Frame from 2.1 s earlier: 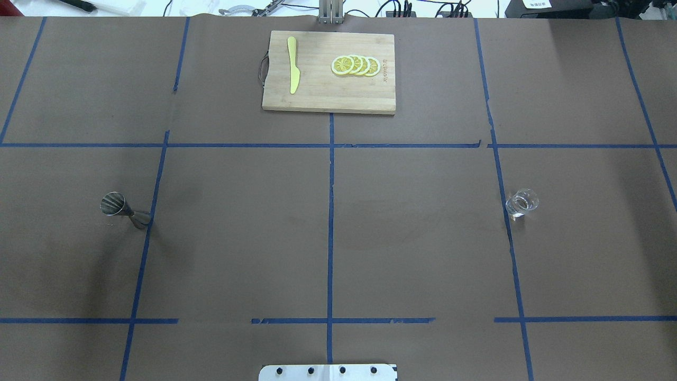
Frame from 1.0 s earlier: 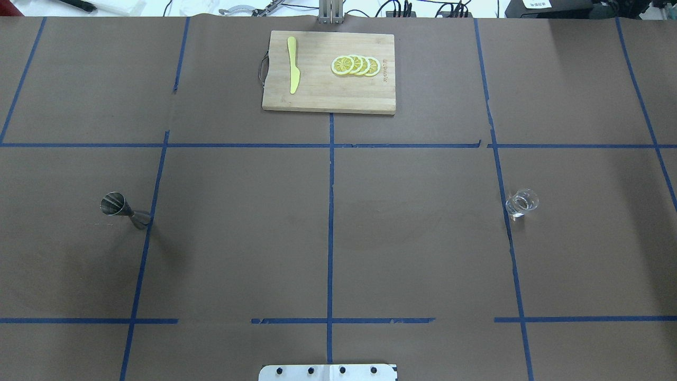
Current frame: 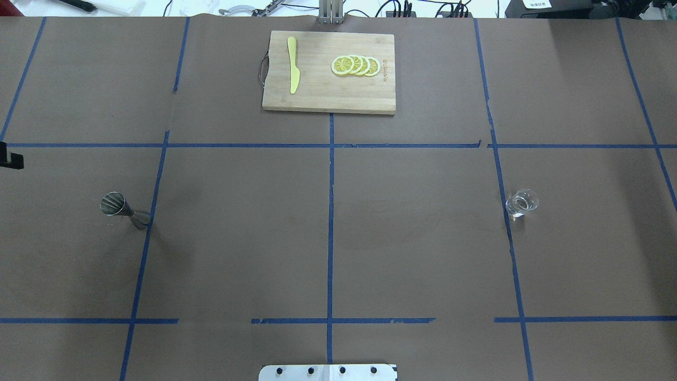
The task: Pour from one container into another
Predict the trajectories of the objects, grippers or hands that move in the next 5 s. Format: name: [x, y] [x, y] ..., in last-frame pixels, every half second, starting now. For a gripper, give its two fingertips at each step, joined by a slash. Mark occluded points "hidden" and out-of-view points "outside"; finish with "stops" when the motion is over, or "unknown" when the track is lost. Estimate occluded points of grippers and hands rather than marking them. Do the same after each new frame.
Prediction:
robot's left gripper: outside/[17, 163] [10, 203]/[55, 196] [62, 240]/[105, 228] [86, 264]/[123, 245] [80, 264]/[120, 250] [81, 262]/[123, 253] [94, 251]/[135, 244] [96, 247]/[137, 241] [106, 237]/[146, 231] [96, 220]/[138, 215] [111, 217]/[151, 212]
robot's right gripper: outside outside outside outside outside outside outside outside [668, 175]/outside [628, 187]/[674, 192] [611, 193]/[657, 200]

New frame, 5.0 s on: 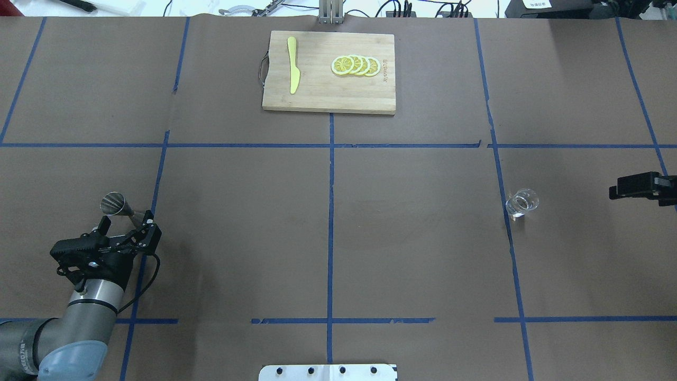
steel jigger: [126, 212] [126, 212] [126, 212] [126, 212] [126, 212] [126, 212] [125, 212] [125, 198] [128, 181] [147, 174] [177, 170]
robot's left gripper: [111, 217]/[151, 212] [114, 213]/[150, 209] [116, 209]/[149, 204] [123, 204]/[150, 200] [120, 199]/[147, 195] [122, 199]/[145, 196] [124, 199]/[143, 196] [132, 191]/[141, 190] [136, 174]/[146, 173] [154, 163]/[164, 162] [186, 162]/[196, 163]
robot's right gripper: [611, 193]/[657, 199] [608, 211]/[655, 219] [584, 222]/[631, 230] [582, 223]/[630, 231] [582, 224]/[630, 231] [582, 224]/[630, 232] [582, 224]/[630, 232] [582, 224]/[629, 232] [573, 227]/[621, 232] [551, 231]/[599, 231] [540, 226]/[588, 224]

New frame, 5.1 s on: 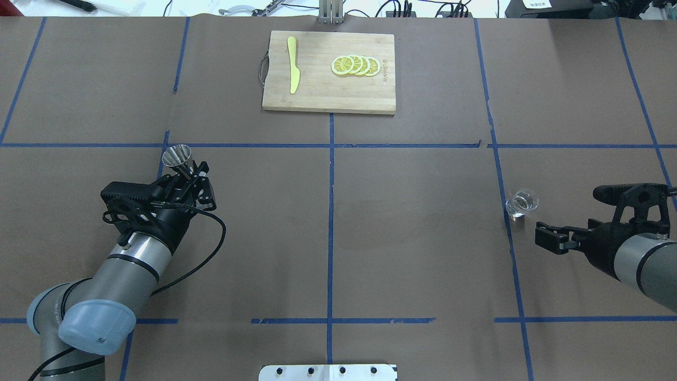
steel jigger: [186, 169] [208, 163] [210, 159] stops
robot's left gripper: [196, 162]/[205, 163] [219, 156]/[229, 158] [219, 151]/[229, 153] [219, 151]/[228, 153] stops
robot's right gripper: [539, 225]/[586, 222] [530, 216]/[577, 212] [521, 212]/[566, 208] [520, 212]/[563, 207] [509, 215]/[550, 209] [500, 216]/[540, 210] [503, 210]/[544, 204] [499, 205]/[539, 200] [500, 198]/[540, 194] stops

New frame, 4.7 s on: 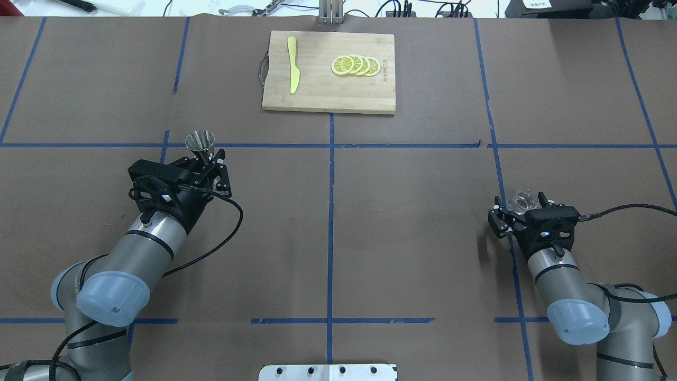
steel jigger: [206, 156] [206, 156] [206, 156] [206, 156] [206, 156] [208, 156] [228, 160] [252, 160] [276, 164] [298, 169] [319, 174]
small clear glass cup: [521, 204] [521, 204] [521, 204] [520, 203] [518, 201] [516, 191] [489, 175] [465, 156] [449, 132] [434, 114] [417, 110]
robot's left gripper: [214, 149]/[223, 151] [214, 149]/[223, 151] [214, 149]/[223, 151] [214, 149]/[224, 151] [214, 150]/[223, 152] [214, 149]/[223, 152] [233, 154]/[242, 156] [257, 153]/[266, 156] [278, 157]/[287, 159] [302, 164]/[311, 167] [324, 169]/[333, 172]
robot's right gripper: [496, 197]/[536, 193] [496, 197]/[536, 193] [496, 199]/[533, 195] [500, 196]/[526, 194] [502, 195]/[523, 193] [499, 186]/[519, 183] [470, 172]/[490, 167] [445, 155]/[466, 147] [432, 128]/[453, 116] [419, 119]/[440, 107] [399, 112]/[422, 101]

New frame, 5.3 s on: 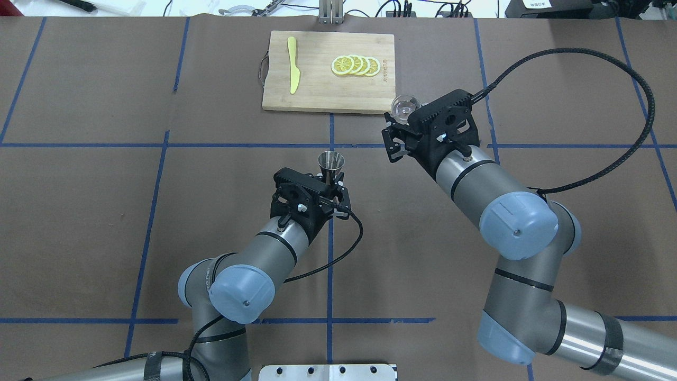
steel jigger: [331, 176] [340, 177] [340, 174] [347, 176] [350, 176] [353, 176] stops
small clear glass cup: [405, 111] [392, 115] [387, 124] stops
robot's left gripper: [334, 171]/[342, 174] [343, 175]/[352, 179] [344, 172]/[352, 176] [350, 173]/[359, 177] [354, 173]/[362, 178] [355, 172]/[363, 177] [356, 173]/[364, 178] stops
robot's right gripper: [387, 114]/[410, 102] [375, 117]/[397, 105] [370, 128]/[392, 115] [369, 130]/[390, 115] [370, 129]/[392, 113] [375, 131]/[396, 115] [377, 132]/[397, 114] [377, 133]/[396, 113] stops

